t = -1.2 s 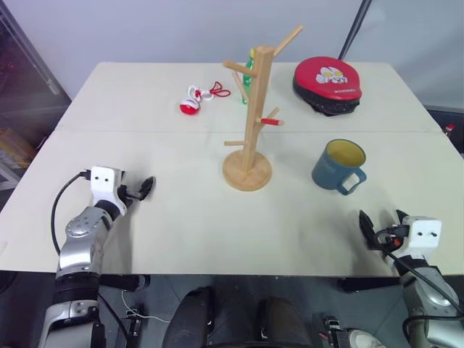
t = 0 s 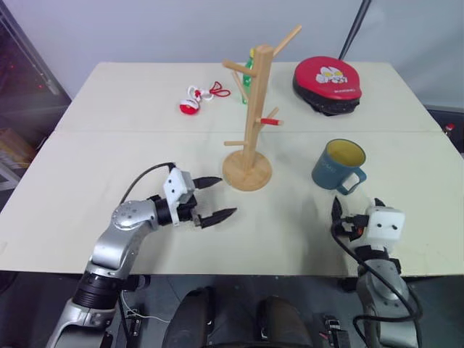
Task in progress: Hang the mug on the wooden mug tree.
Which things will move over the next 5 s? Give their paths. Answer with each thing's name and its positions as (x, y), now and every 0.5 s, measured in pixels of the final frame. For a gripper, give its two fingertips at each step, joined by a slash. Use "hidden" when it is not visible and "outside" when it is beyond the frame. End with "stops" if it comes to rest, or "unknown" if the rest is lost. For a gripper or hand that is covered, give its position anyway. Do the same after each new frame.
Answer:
blue mug with yellow interior: (339, 165) (339, 165) (339, 165) (321, 170) (298, 176) (276, 166) (266, 148) (259, 147) stops
left gripper: (223, 179)/(237, 209) (243, 183)/(256, 218) (244, 183)/(257, 219) (233, 178)/(247, 212) (220, 172)/(235, 204) (206, 162)/(221, 192) (199, 153)/(215, 184) (200, 149)/(217, 181) (193, 148)/(211, 177) (172, 151)/(194, 171) (159, 152)/(184, 167)
right gripper: (336, 196)/(375, 198) (344, 185)/(382, 190) (346, 180)/(375, 185) (334, 174)/(353, 176) (319, 167)/(328, 165) (300, 150)/(305, 146) (288, 128)/(292, 123) (279, 126)/(284, 121) (286, 135)/(292, 129) (312, 155)/(321, 149) (328, 167)/(339, 162)

